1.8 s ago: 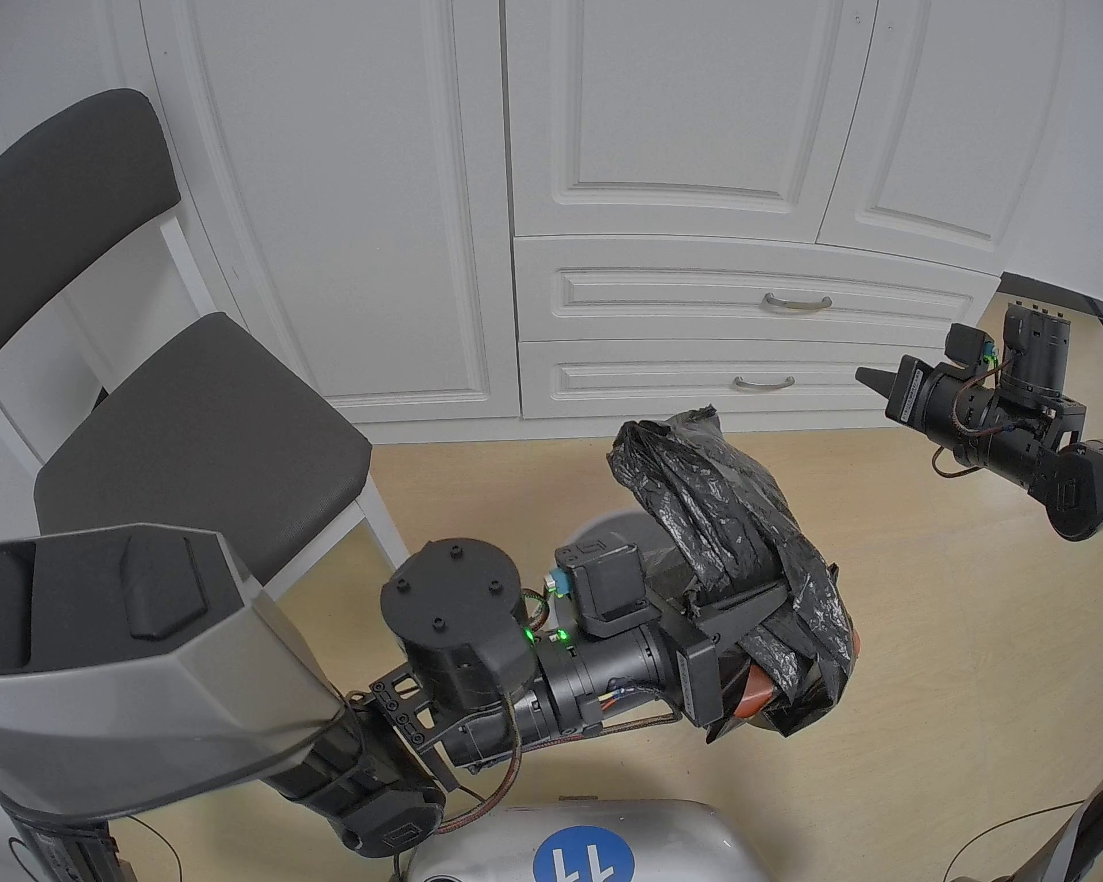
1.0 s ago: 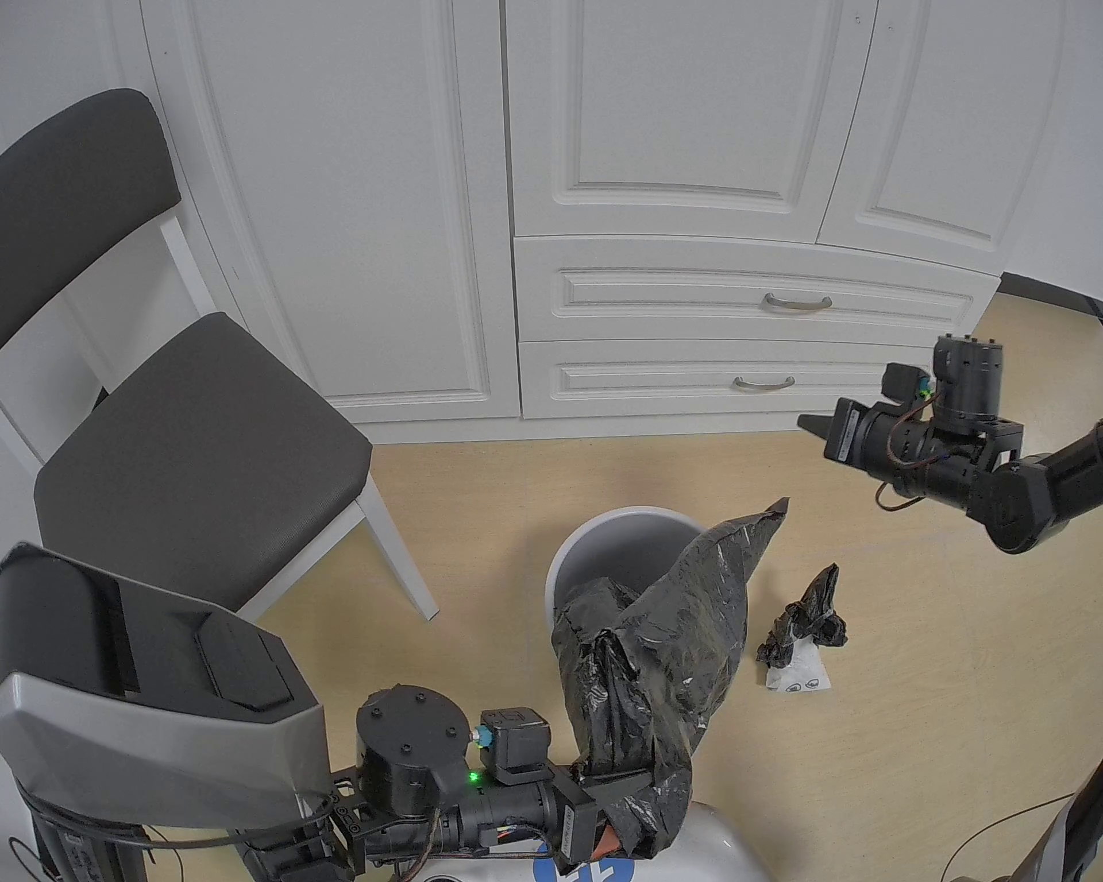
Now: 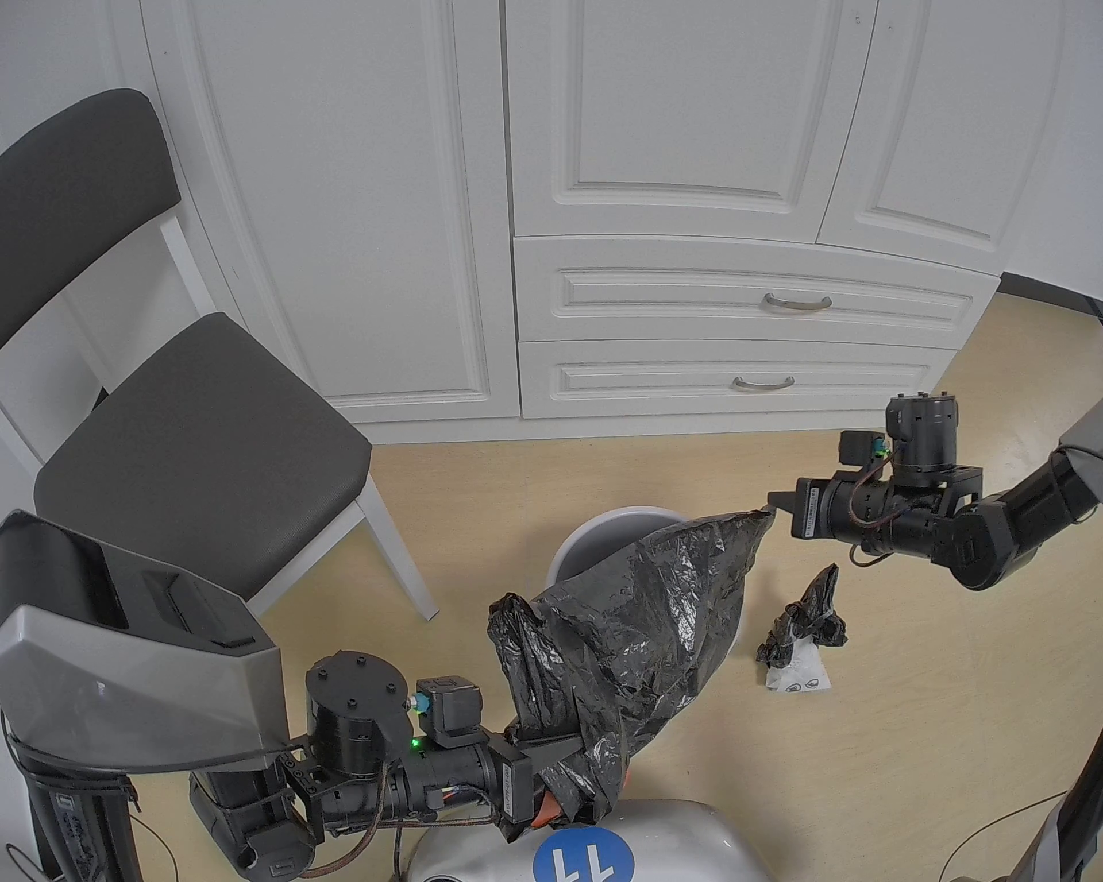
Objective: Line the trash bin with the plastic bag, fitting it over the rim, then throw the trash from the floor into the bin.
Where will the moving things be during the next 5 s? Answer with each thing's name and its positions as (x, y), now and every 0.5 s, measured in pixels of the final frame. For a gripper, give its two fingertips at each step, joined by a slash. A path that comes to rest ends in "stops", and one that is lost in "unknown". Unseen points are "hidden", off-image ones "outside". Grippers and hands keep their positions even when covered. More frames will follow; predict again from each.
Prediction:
black plastic bag: (620, 648) (603, 649) (603, 641) (603, 632) (609, 634) (624, 620) (642, 591) (660, 562) (662, 580) (651, 594) (639, 596)
robot's left gripper: (574, 741)/(578, 743) (570, 733)/(574, 736) (567, 719)/(572, 721) (568, 700)/(573, 702) (583, 674)/(588, 675) (592, 717)/(596, 720) (605, 706)/(610, 707) (666, 532)/(672, 531) (687, 568)/(692, 567) (622, 559)/(727, 549) (543, 613)/(652, 631)
robot's right gripper: (770, 499)/(773, 499) (663, 567)/(666, 567) (637, 627)/(641, 627) (657, 560)/(660, 560) (762, 430)/(765, 431) (815, 385)/(818, 386) (808, 392)/(811, 393) (800, 404)/(803, 405) (796, 415)/(799, 416) (796, 426)/(799, 427) (769, 503)/(772, 502)

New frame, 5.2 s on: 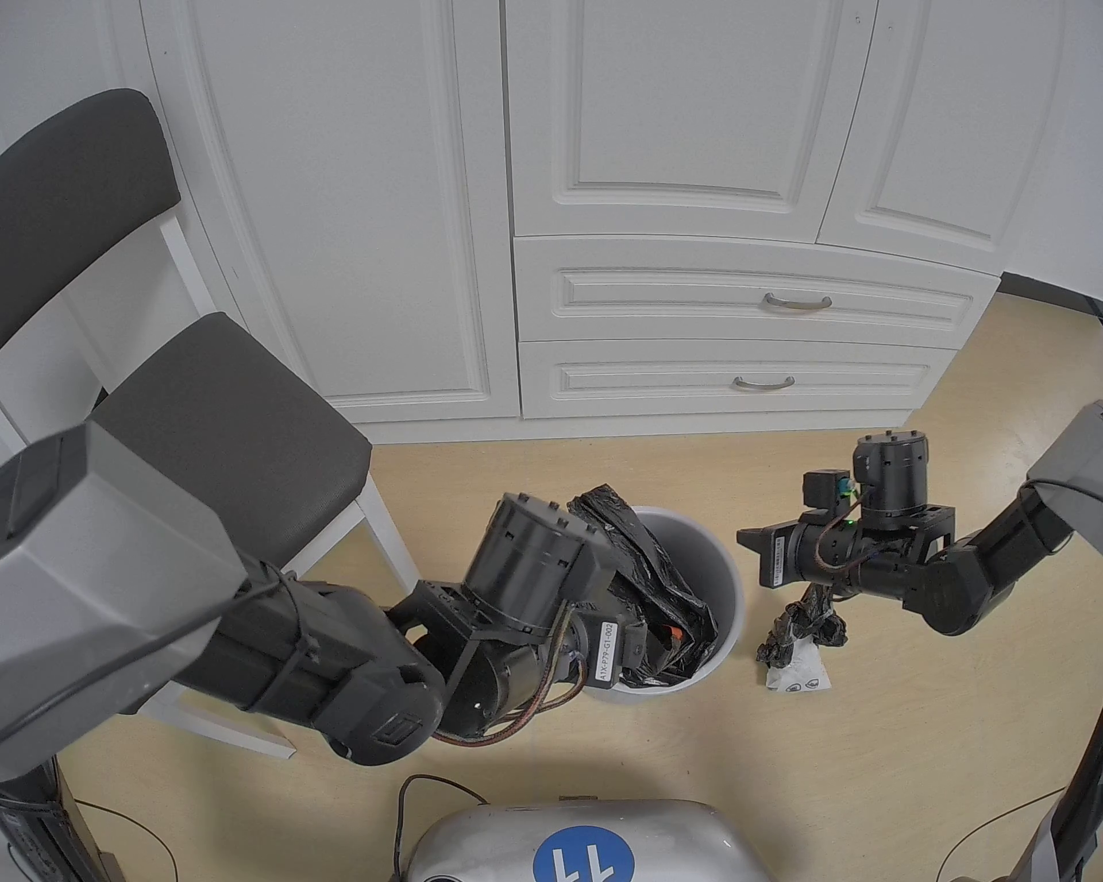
black plastic bag: (634, 596) (634, 598) (634, 598) (633, 599) (632, 599) (639, 596) (643, 590) (644, 584) (645, 577) (632, 593) (612, 608)
robot's left gripper: (531, 617)/(636, 634) (496, 623)/(599, 636) (488, 622)/(591, 635) (486, 620)/(589, 633) (484, 621)/(587, 635) (484, 623)/(586, 636) (484, 624)/(586, 637) (488, 624)/(589, 637) (501, 601)/(603, 609) (532, 574)/(631, 574) (546, 577)/(639, 574)
robot's right gripper: (739, 537)/(742, 536) (684, 558)/(730, 547) (652, 552)/(724, 539) (647, 551)/(719, 541) (634, 560)/(707, 548) (647, 558)/(718, 547) (647, 576)/(702, 565) (673, 574)/(677, 573) (698, 510)/(702, 510) (677, 525)/(681, 524) (647, 547)/(651, 545)

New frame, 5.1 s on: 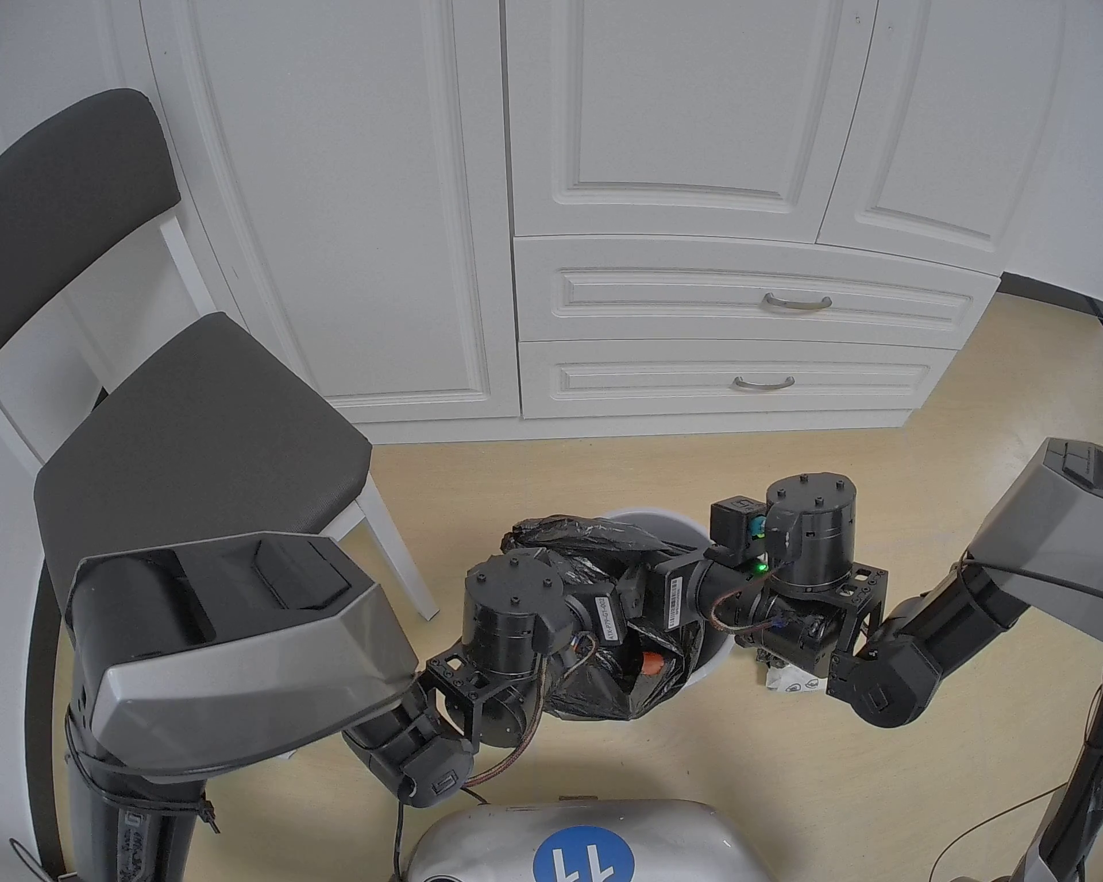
black plastic bag: (608, 612) (612, 608) (631, 605) (628, 595) (621, 594) (613, 595) (605, 599) (596, 604) (600, 605) (645, 609) (673, 613)
robot's left gripper: (545, 571)/(637, 566) (575, 569)/(580, 569) (536, 578)/(542, 578) (520, 570)/(525, 571) (533, 566)/(539, 567) (538, 564)/(543, 566) (540, 566)/(545, 567) (541, 567)/(546, 568) (538, 563)/(543, 564) (527, 566)/(533, 567) (545, 593)/(549, 596)
robot's right gripper: (646, 548)/(651, 547) (657, 542)/(662, 540) (717, 501)/(721, 500) (726, 485)/(730, 484) (692, 490)/(766, 479) (707, 541)/(780, 528) (674, 580)/(747, 565) (639, 617)/(711, 607) (668, 617)/(672, 617) (752, 566)/(755, 565) (792, 534)/(796, 533)

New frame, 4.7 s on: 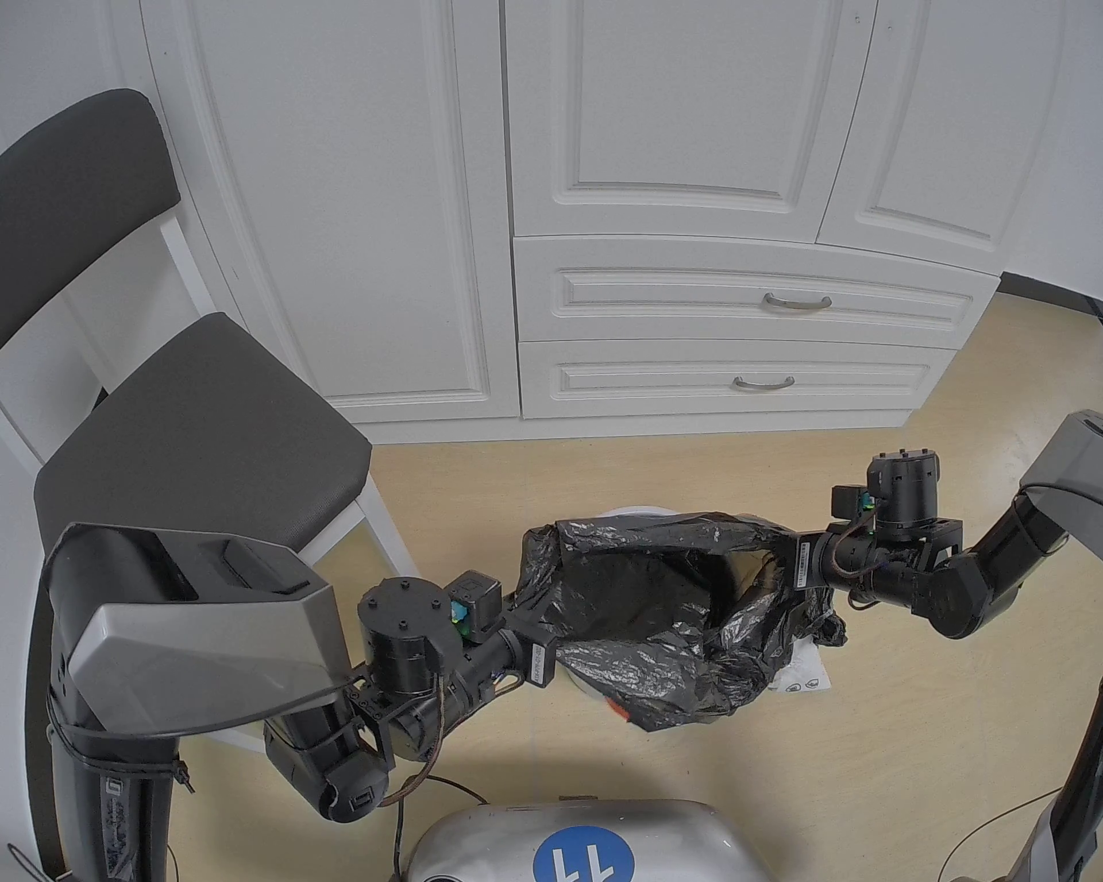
black plastic bag: (672, 613) (674, 613) (676, 612) (670, 621) (658, 636) (648, 648) (645, 649) (643, 650) (640, 649) (638, 642) (636, 635)
robot's left gripper: (542, 590)/(547, 592) (548, 592)/(552, 595) (589, 567)/(593, 570) (553, 641)/(557, 644) (552, 674)/(556, 677) (523, 644)/(527, 647) (508, 648)/(512, 651) (517, 646)/(521, 648) (479, 627)/(559, 672) (478, 614)/(562, 672) (478, 611)/(563, 669)
robot's right gripper: (778, 545)/(782, 545) (795, 530)/(798, 529) (793, 526)/(797, 525) (798, 573)/(802, 572) (791, 597)/(795, 595) (754, 572)/(757, 571) (735, 575)/(763, 566) (726, 591)/(793, 551) (660, 611)/(728, 544) (662, 602)/(710, 525) (656, 570)/(697, 505)

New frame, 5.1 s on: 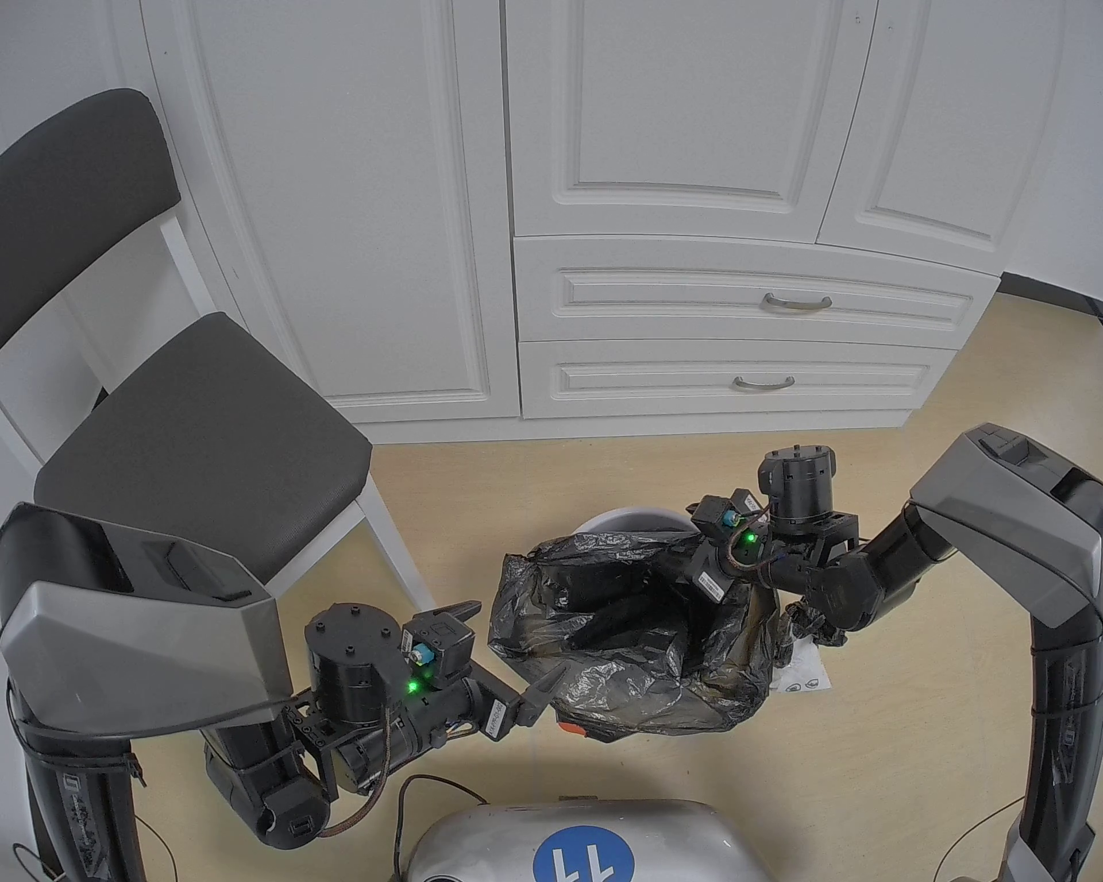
black plastic bag: (636, 634) (645, 613) (638, 613) (641, 611) (644, 610) (646, 606) (647, 594) (645, 585) stops
robot's left gripper: (479, 612)/(563, 670) (480, 613)/(564, 669) (481, 606)/(565, 652) (490, 585)/(577, 613) (466, 573)/(551, 592) (438, 559)/(522, 571) (447, 539)/(531, 547) (446, 532)/(529, 535) (427, 526)/(508, 527) (438, 531)/(521, 534) (436, 529)/(520, 532)
robot's right gripper: (661, 555)/(689, 511) (671, 478)/(674, 476) (629, 519)/(697, 484) (697, 544)/(769, 516) (731, 546)/(797, 519) (747, 543)/(812, 521) (755, 530)/(819, 511) (742, 503)/(808, 493) (739, 514)/(805, 503) (711, 498)/(782, 484) (699, 495)/(769, 482)

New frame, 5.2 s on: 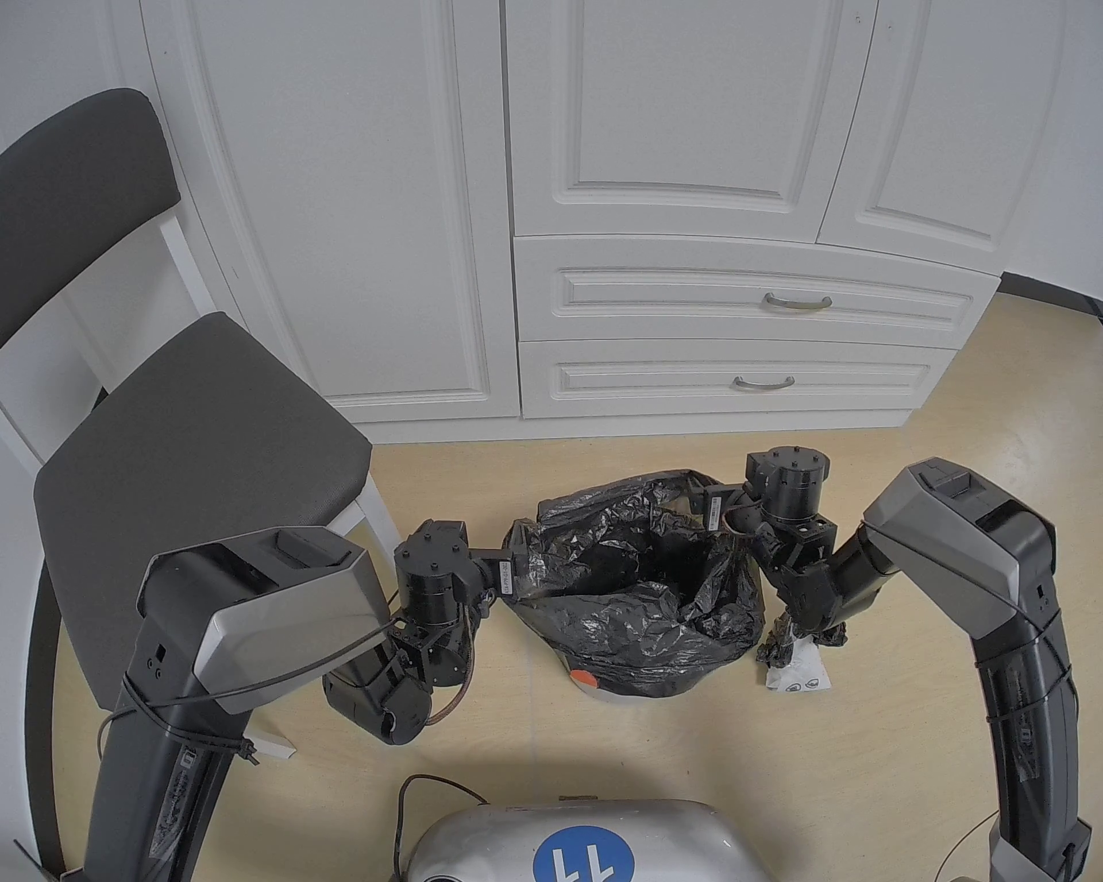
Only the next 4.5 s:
black plastic bag: (639, 584) (634, 581) (633, 586) (631, 588) stops
robot's left gripper: (433, 528)/(516, 530) (405, 519)/(486, 521) (409, 525)/(493, 531) (421, 520)/(509, 528) (425, 518)/(514, 530) (428, 523)/(517, 537) (428, 523)/(518, 537) (429, 524)/(518, 538) (429, 526)/(518, 540) (430, 536)/(518, 551)
robot's right gripper: (692, 478)/(762, 473) (668, 471)/(737, 477) (678, 469)/(753, 465) (659, 552)/(734, 521) (628, 660)/(695, 608) (613, 691)/(676, 630) (619, 626)/(689, 583) (624, 664)/(690, 612) (612, 668)/(678, 613) (599, 595)/(673, 557)

